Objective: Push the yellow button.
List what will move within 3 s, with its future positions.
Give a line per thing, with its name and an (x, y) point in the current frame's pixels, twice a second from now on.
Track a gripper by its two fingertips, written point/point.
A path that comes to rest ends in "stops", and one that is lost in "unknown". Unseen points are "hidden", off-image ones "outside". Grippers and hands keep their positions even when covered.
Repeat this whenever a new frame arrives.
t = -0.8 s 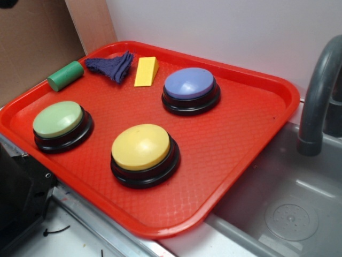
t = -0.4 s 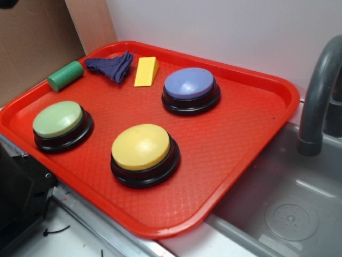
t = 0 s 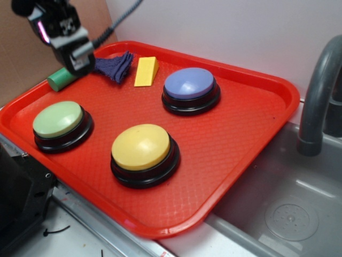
robot's right gripper: (63, 43)/(85, 63) (96, 95)/(116, 124) (119, 124)/(137, 152) (143, 127)/(160, 155) (139, 124)/(156, 152) (123, 115)/(140, 142) (119, 102)/(137, 129)

